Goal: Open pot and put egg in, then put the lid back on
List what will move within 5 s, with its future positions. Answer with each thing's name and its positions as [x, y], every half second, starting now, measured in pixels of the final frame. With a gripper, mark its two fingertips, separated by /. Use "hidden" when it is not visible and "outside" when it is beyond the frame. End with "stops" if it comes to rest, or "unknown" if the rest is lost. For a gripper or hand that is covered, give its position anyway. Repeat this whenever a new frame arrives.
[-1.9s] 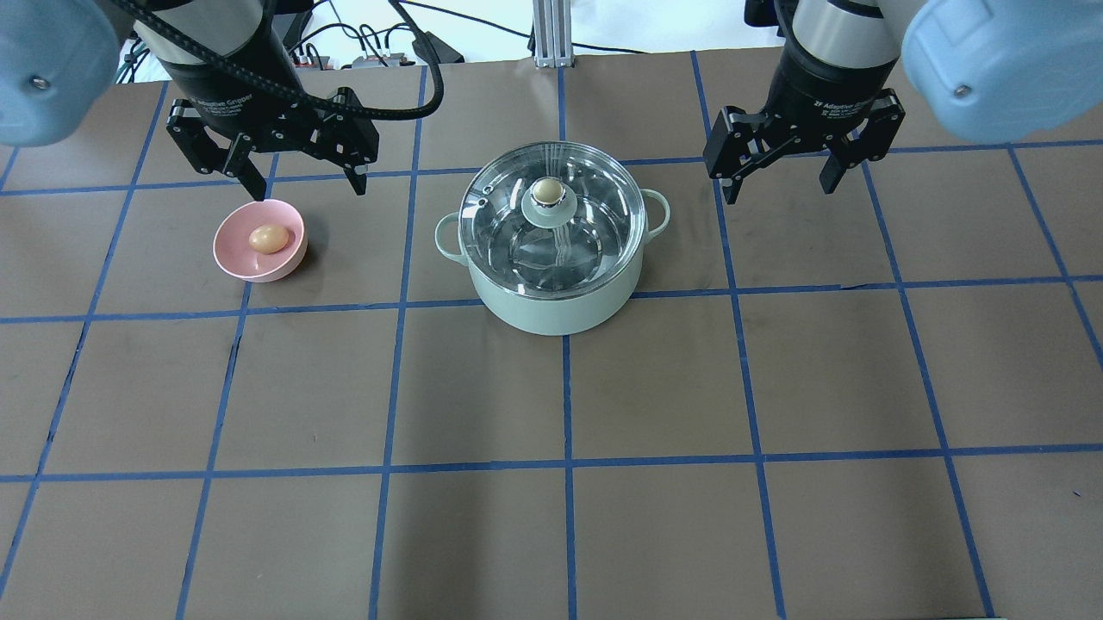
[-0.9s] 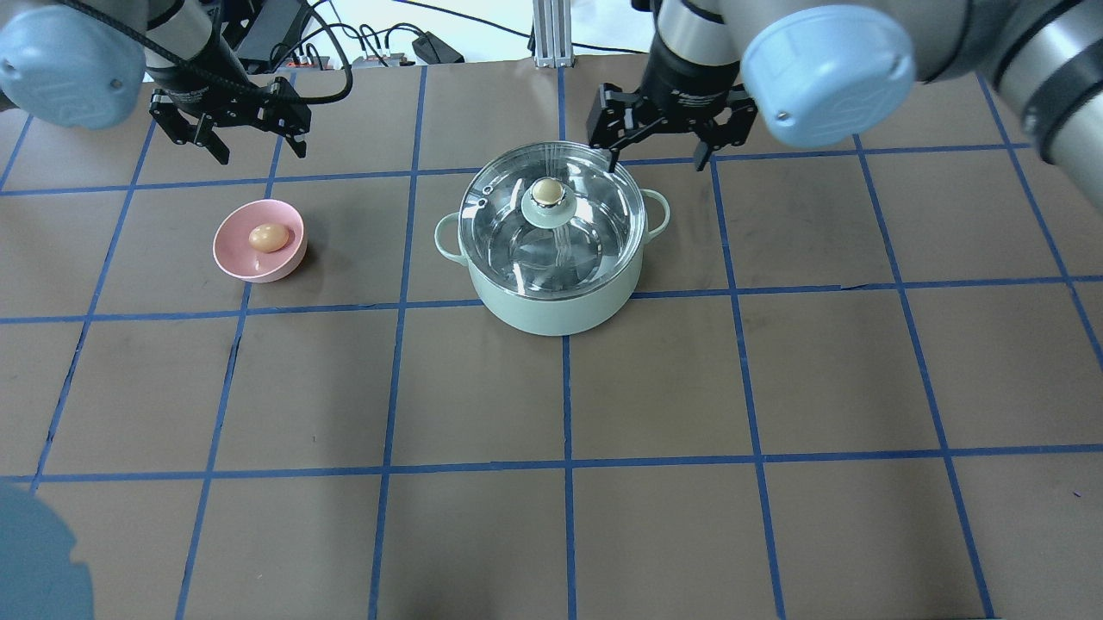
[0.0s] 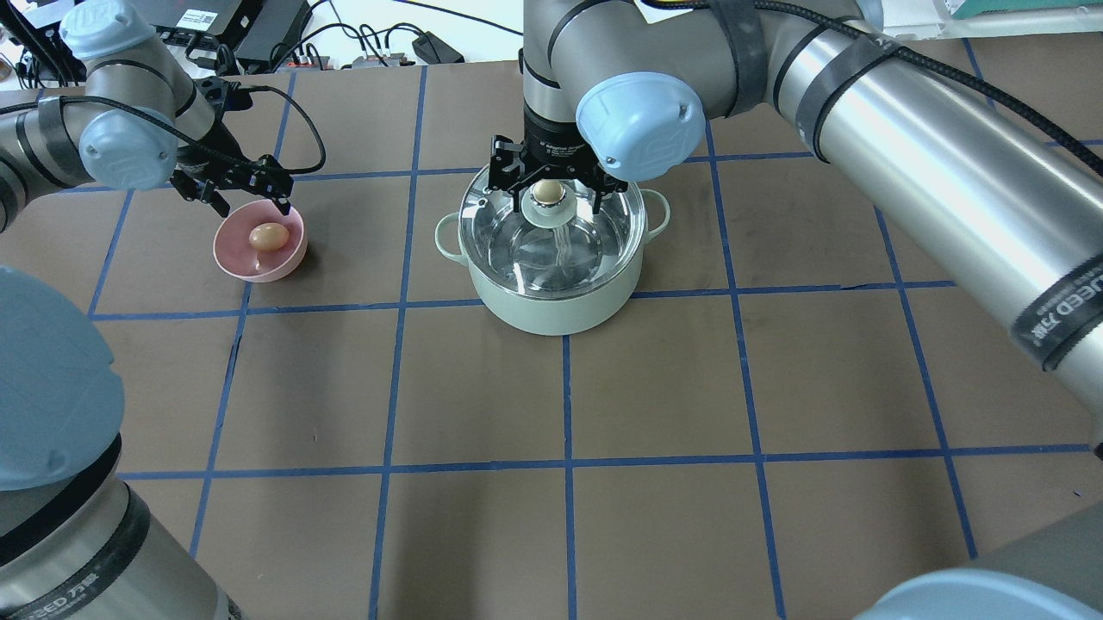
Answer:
glass pot lid: [551, 217] [551, 217] [551, 217] [551, 216] [564, 210] [609, 197] [658, 184] [763, 192] [789, 203] [794, 209] [794, 212]
robot's left gripper: [230, 213]/[286, 210] [239, 234]/[294, 231] [237, 238]/[292, 237] [239, 240]/[292, 239] [242, 242]/[294, 240] [246, 245]/[294, 243] [258, 248]/[287, 247] [265, 249]/[282, 248] [252, 246]/[292, 245] stops
robot's right gripper: [521, 206]/[593, 209] [514, 206]/[583, 210] [515, 206]/[579, 209] [525, 208]/[569, 210] [529, 202]/[566, 203] [546, 191]/[584, 191] [636, 169]/[677, 168] [749, 176]/[792, 171] [775, 188]/[819, 181] stops

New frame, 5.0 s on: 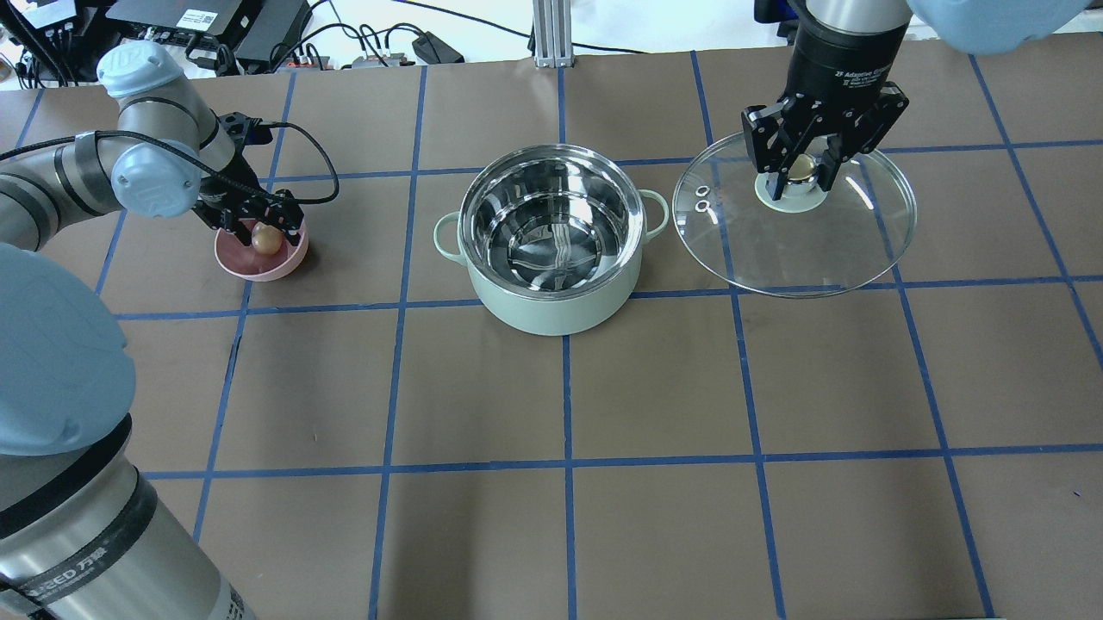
brown egg: [267, 239] [269, 239] [271, 239] [259, 226] [271, 201] [388, 175] [510, 197] [555, 228] [555, 241] [558, 248] [551, 252]
robot's left gripper: [252, 241]/[296, 241] [255, 244]/[297, 243] [265, 245]/[291, 245] [254, 233]/[281, 233] [254, 209]/[284, 206] [383, 184]/[415, 176] [504, 201]/[536, 191] [543, 238]/[574, 230] [543, 249]/[572, 242] [541, 250]/[574, 242] [529, 239]/[585, 224]

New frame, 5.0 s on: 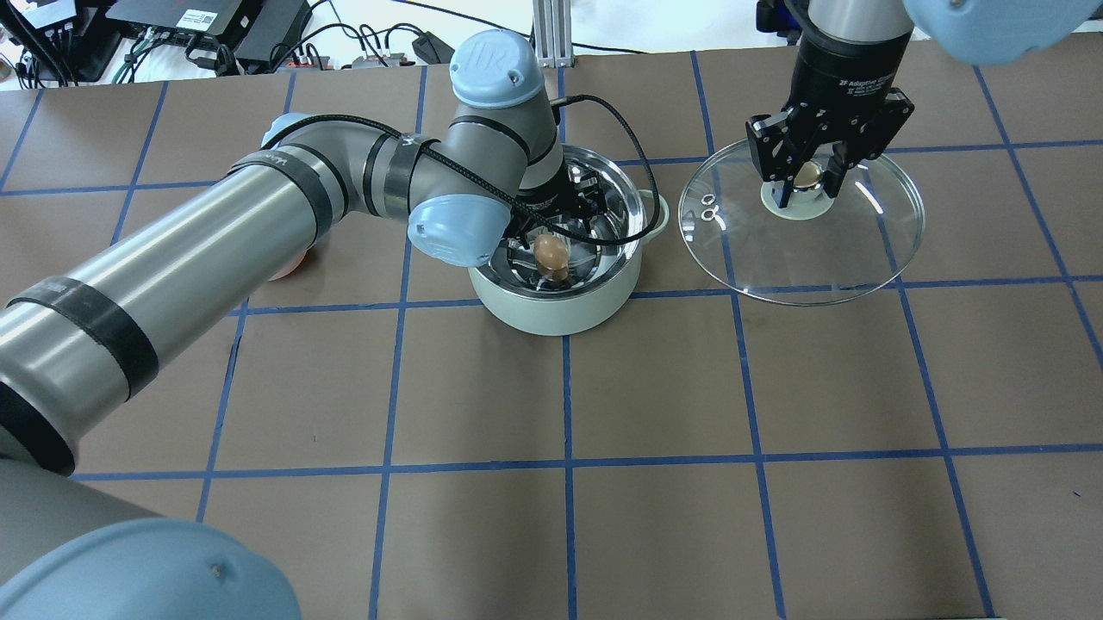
glass pot lid: [801, 219] [768, 217] [685, 214] [614, 212] [576, 212] [563, 215] [561, 216] [559, 217] [557, 219] [559, 227] [562, 229]
robot's left gripper: [529, 242]/[585, 226] [487, 212]/[558, 189] [337, 241]/[426, 215] [236, 235]/[328, 227] [229, 229]/[317, 233] [221, 225]/[311, 229] [181, 241]/[278, 247] [146, 210]/[248, 216] [126, 209]/[234, 215] [129, 208]/[236, 213] [168, 198]/[269, 197]
robot's right gripper: [782, 203]/[826, 194] [753, 202]/[796, 193] [664, 197]/[705, 189] [589, 197]/[628, 191] [551, 197]/[588, 193] [547, 199]/[583, 195] [546, 201]/[581, 197] [541, 201]/[576, 198] [539, 204]/[576, 201] [542, 221]/[578, 216] [545, 225]/[581, 220]

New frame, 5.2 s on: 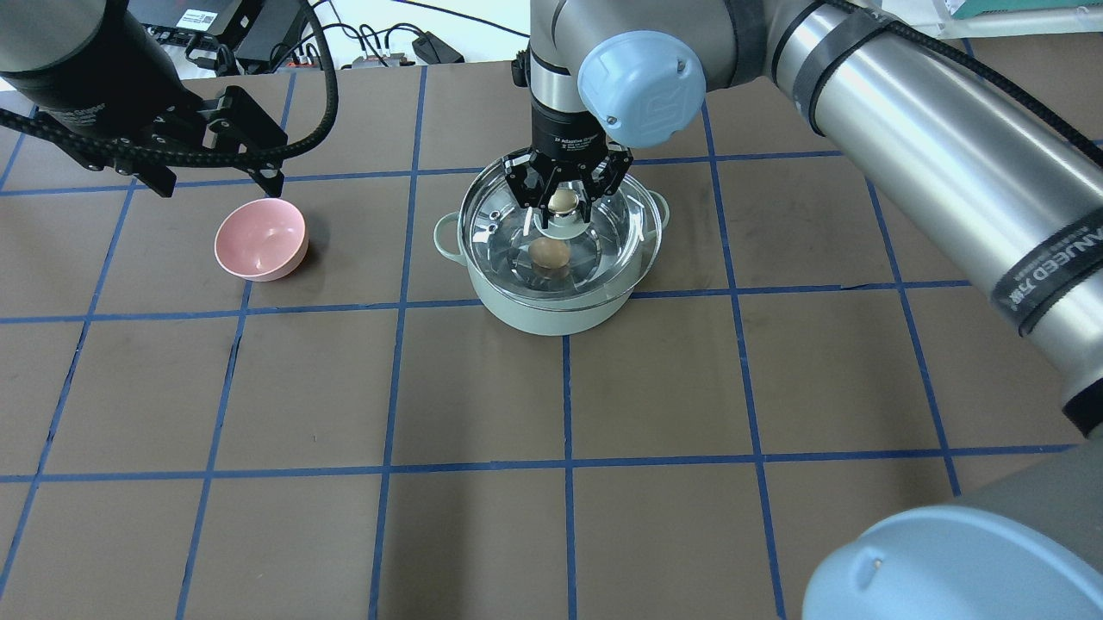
robot's left gripper: [179, 189]/[277, 188] [199, 195]/[293, 193] [213, 202]/[303, 201] [213, 201]/[303, 200] [201, 202]/[290, 199] stops
robot's right gripper: [547, 224]/[583, 219] [547, 220]/[583, 215] [545, 218]/[581, 213] [540, 215]/[578, 210] [538, 211]/[577, 207] [536, 204]/[574, 199] [537, 203]/[573, 198] [527, 203]/[564, 200] [523, 208]/[563, 206] [529, 187]/[603, 177] [671, 147]/[753, 138]

